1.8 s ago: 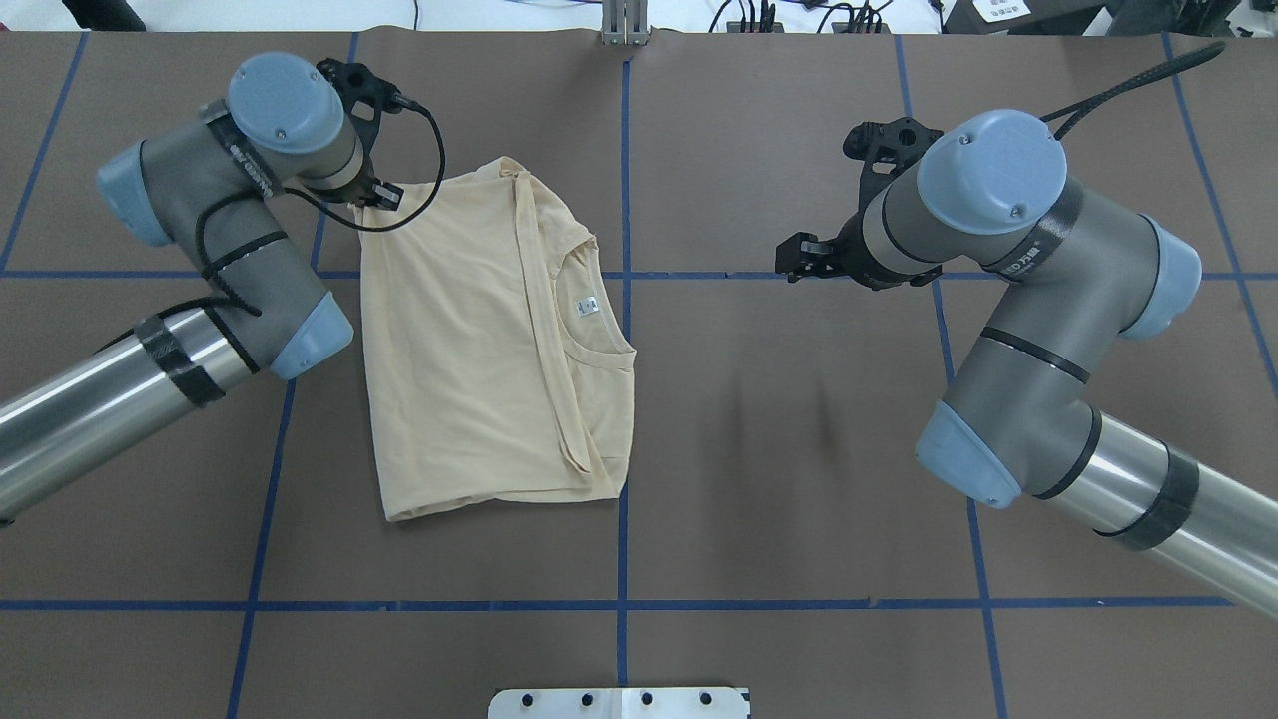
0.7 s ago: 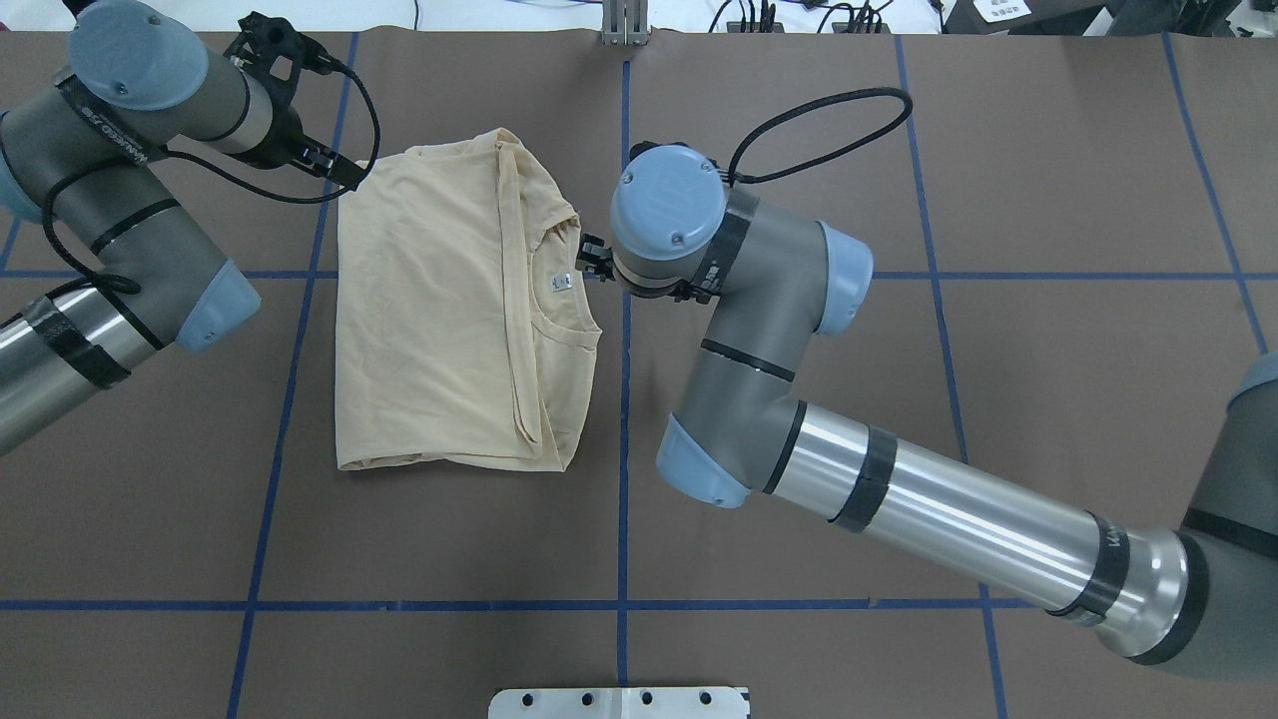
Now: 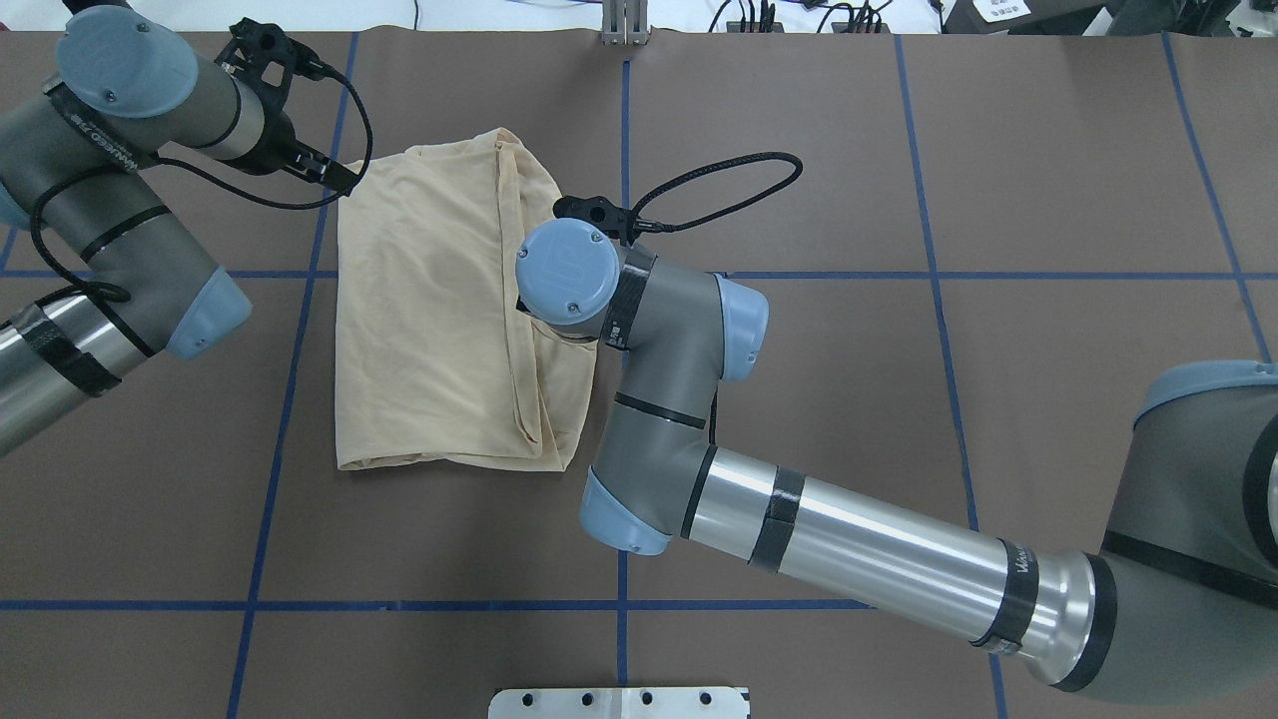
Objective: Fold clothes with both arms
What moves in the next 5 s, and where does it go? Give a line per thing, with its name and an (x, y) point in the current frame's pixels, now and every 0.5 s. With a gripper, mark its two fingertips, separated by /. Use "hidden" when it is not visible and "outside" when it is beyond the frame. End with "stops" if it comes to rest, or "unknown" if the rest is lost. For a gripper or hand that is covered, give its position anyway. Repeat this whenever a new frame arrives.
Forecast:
cream sleeveless shirt: (457, 312) (457, 312) (457, 312) (475, 319) (544, 347) (611, 374) stops
robot's right gripper: (569, 318)/(605, 326) (567, 329)/(602, 336) (576, 333)/(597, 338) (599, 323)/(600, 324) (698, 344)/(700, 344) (751, 424)/(752, 424) (738, 435)/(762, 440) (655, 447)/(733, 459) (646, 496)/(711, 494) (661, 524)/(695, 517) (680, 527)/(686, 525)

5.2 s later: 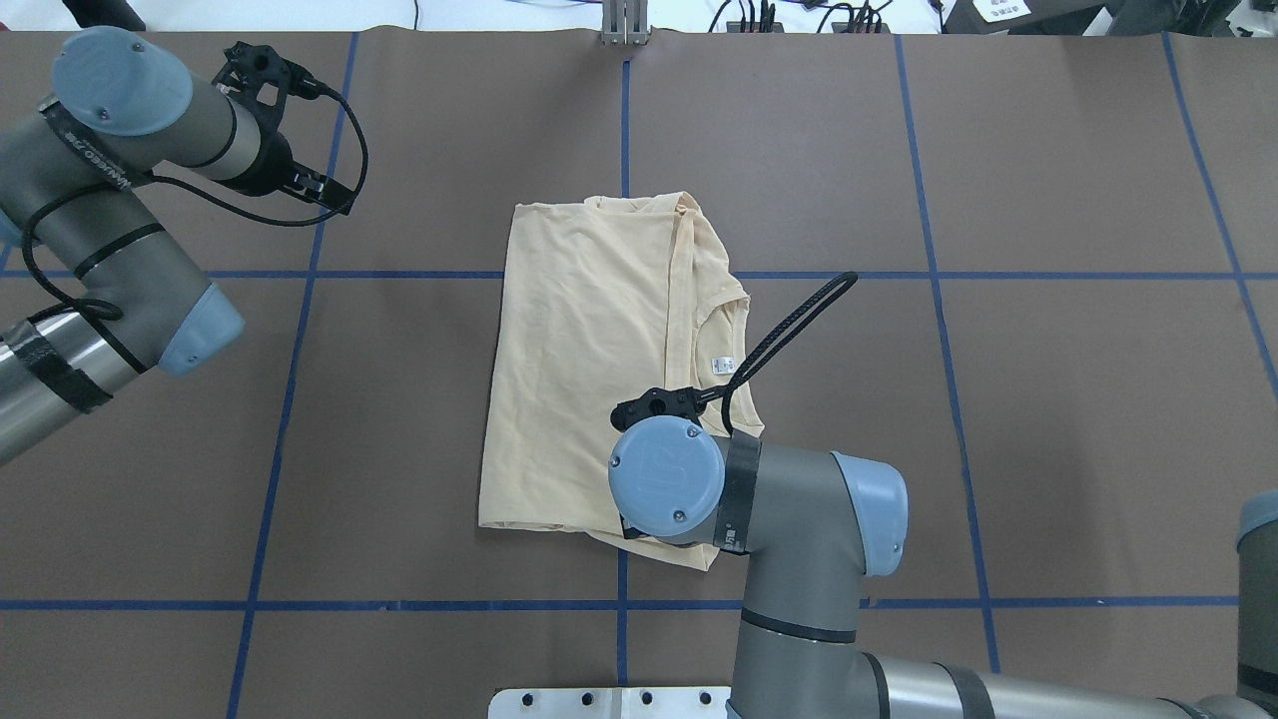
robot's left gripper: (281, 179)/(346, 207) (282, 179)/(346, 207) (282, 179)/(347, 206) (298, 197)/(365, 218) (379, 330)/(449, 334) (443, 476)/(516, 470) (491, 523)/(539, 518) (504, 523)/(537, 519) (506, 524)/(533, 522) (519, 524)/(521, 523) (520, 524)/(522, 524)
robot's right gripper: (689, 522)/(690, 522) (733, 537)/(734, 536) (707, 570)/(760, 571) (706, 471)/(788, 474) (775, 420)/(857, 423) (834, 425)/(911, 429) (836, 424)/(913, 428) (835, 425)/(911, 429) (834, 425)/(910, 429) (793, 415)/(869, 428) (705, 435)/(775, 462)

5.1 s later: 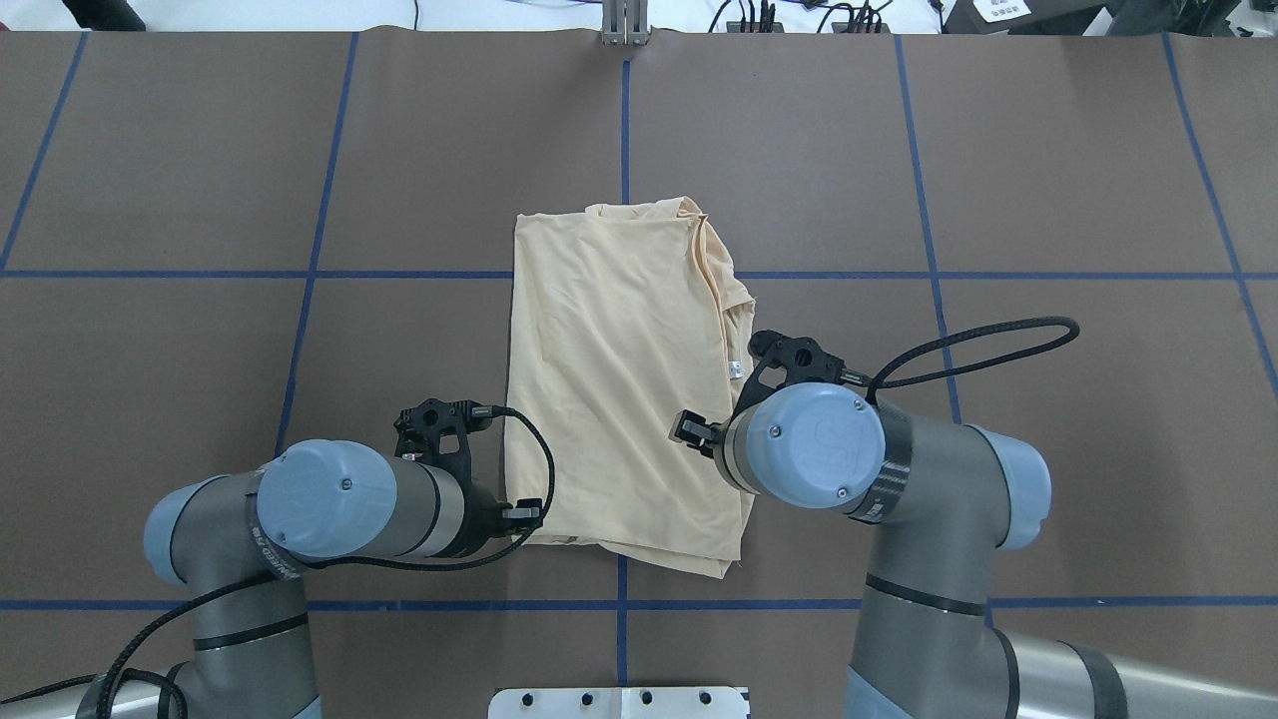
robot's left gripper: (520, 524)/(523, 524) (520, 523)/(522, 523) (520, 523)/(522, 523) (520, 523)/(522, 523) (520, 523)/(522, 523) (521, 523)/(523, 523) (521, 523)/(523, 523) (521, 523)/(524, 523) (529, 526)/(531, 525) (519, 554)/(521, 554) (517, 465)/(519, 465)
robot's right gripper: (698, 441)/(766, 468) (698, 461)/(751, 483) (704, 474)/(749, 491) (712, 483)/(752, 497) (715, 489)/(753, 503) (717, 491)/(754, 505) (724, 495)/(743, 501) (727, 498)/(728, 499) (729, 508)/(730, 509) (742, 529)/(743, 530) (729, 435)/(730, 436)

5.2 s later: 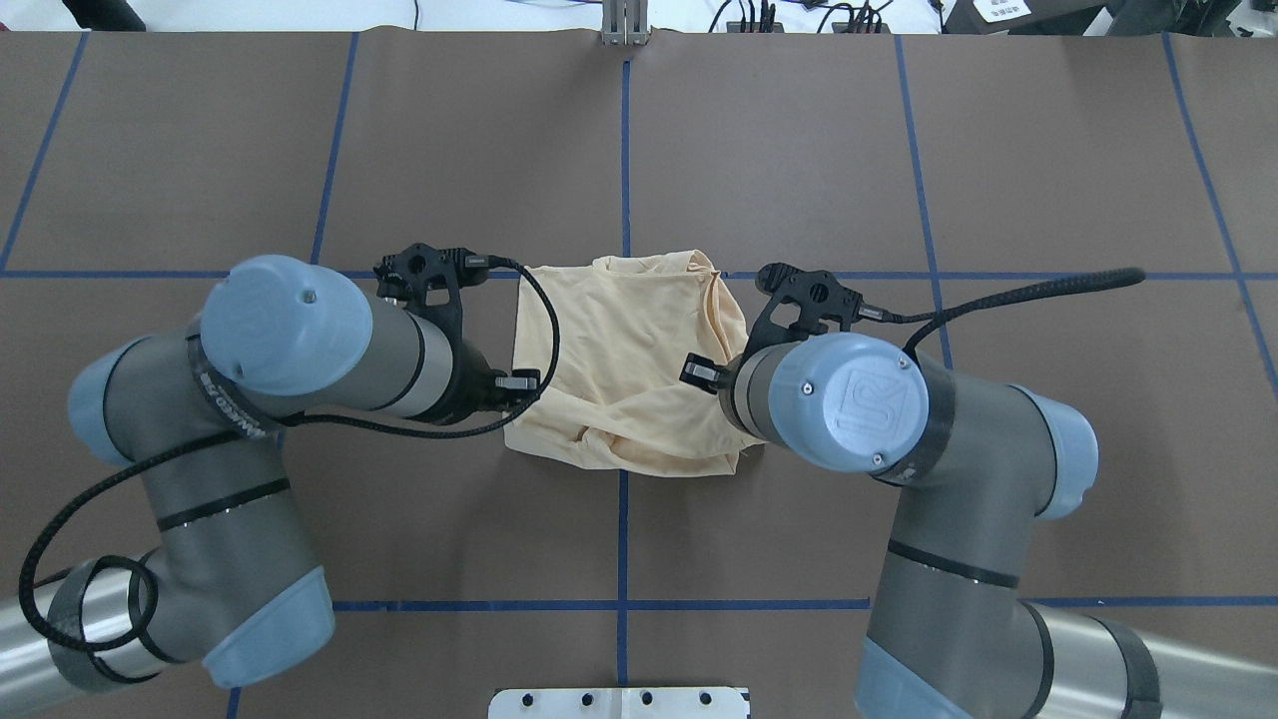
cream sleeveless shirt: (631, 365) (633, 344) (635, 335) stops
robot's left gripper: (513, 405)/(515, 405) (510, 307)/(512, 307) (519, 269)/(521, 269) (482, 246)/(525, 250) (415, 237)/(482, 251) (406, 238)/(474, 253) (405, 239)/(473, 254) (406, 240)/(473, 254) (404, 240)/(472, 254) (396, 245)/(464, 259) (393, 246)/(461, 260)
robot's right gripper: (727, 389)/(728, 390) (718, 313)/(719, 314) (717, 277)/(718, 278) (689, 251)/(724, 263) (616, 300)/(686, 324) (582, 357)/(638, 376) (605, 313)/(639, 324) (642, 263)/(673, 269) (606, 212)/(636, 217) (631, 275)/(670, 280) (657, 307)/(690, 307)

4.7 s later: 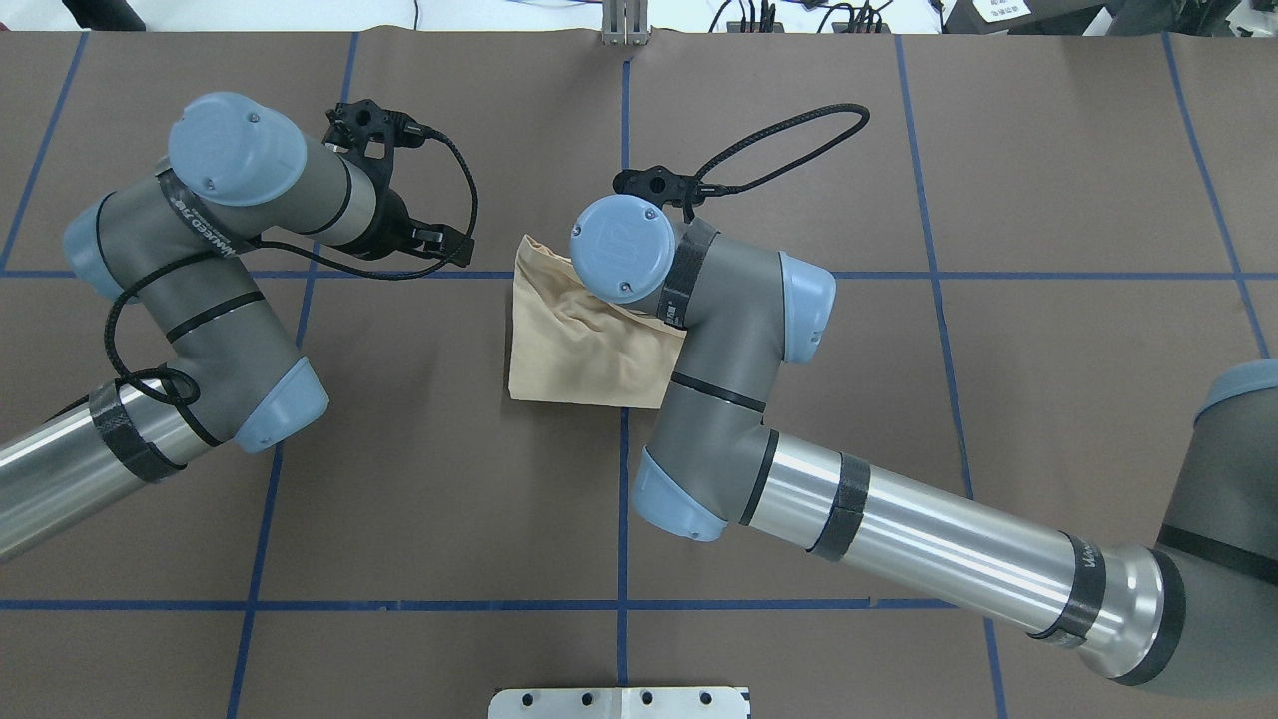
robot's left gripper: (396, 245)/(464, 259) (392, 247)/(460, 261) (389, 249)/(457, 263) (388, 250)/(455, 264) (388, 250)/(455, 264) (388, 250)/(455, 264) (390, 263)/(456, 277) (370, 269)/(437, 287) (242, 201)/(308, 237) outside/(52, 191) outside
robot's right gripper: (645, 293)/(682, 297) (660, 312)/(689, 307) (659, 336)/(685, 321) (679, 316)/(680, 316) (699, 270)/(700, 270) (686, 237)/(688, 236) (648, 221)/(698, 203) (695, 233)/(770, 216) (884, 225)/(964, 207) (1164, 235)/(1239, 203) outside

